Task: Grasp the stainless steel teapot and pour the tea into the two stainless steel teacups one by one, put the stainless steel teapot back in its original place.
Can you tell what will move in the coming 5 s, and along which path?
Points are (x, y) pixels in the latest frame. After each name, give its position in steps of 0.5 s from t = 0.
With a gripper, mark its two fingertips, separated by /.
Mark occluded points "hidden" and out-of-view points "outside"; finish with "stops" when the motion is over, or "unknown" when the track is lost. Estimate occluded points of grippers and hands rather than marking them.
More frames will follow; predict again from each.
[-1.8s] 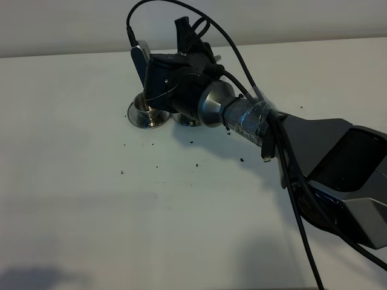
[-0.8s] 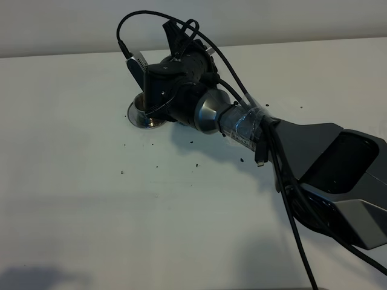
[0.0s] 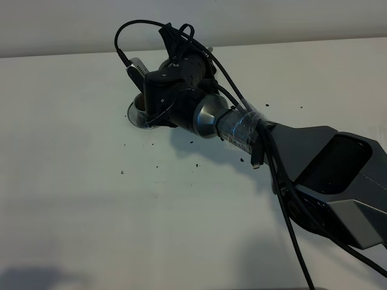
stainless steel teapot: (180, 79) (179, 76) (179, 76) (178, 74) (177, 73) (176, 71) (175, 69) (176, 72) (178, 70) hidden (136, 61)
black robot gripper: (194, 61)/(201, 62) (193, 58)/(200, 59) (193, 56)/(200, 58) (192, 54)/(199, 56) (190, 52)/(198, 54) (188, 49)/(196, 51) (187, 47)/(194, 50) (190, 52)/(197, 54) (193, 57)/(200, 55) (175, 53)/(181, 48) (154, 79)/(160, 74)

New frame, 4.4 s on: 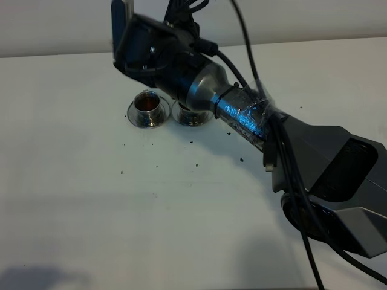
stainless steel teapot: hidden (135, 56) (144, 98) (157, 127) (165, 131) (214, 109) (262, 94) (282, 113) (302, 131) (311, 136) (313, 138)
black robot gripper: (178, 50)/(184, 45) (153, 74)/(159, 69) (161, 115)/(168, 111) (175, 145)/(182, 141) (183, 148)/(191, 144) (231, 128)/(238, 125) (277, 116)/(285, 113) (294, 135)/(302, 133) (311, 155)/(319, 153) (319, 160)/(327, 158) (321, 161)/(329, 159)

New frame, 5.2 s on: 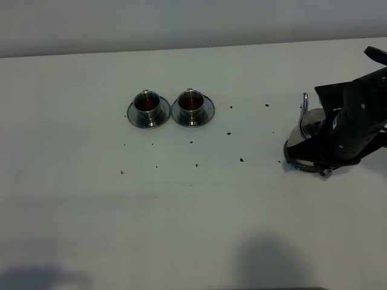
black robot gripper: (321, 162)/(329, 160) (321, 163)/(329, 161) (321, 164)/(329, 162) (321, 164)/(329, 163) (315, 169)/(342, 165) (341, 183)/(372, 177) outside outside outside outside outside

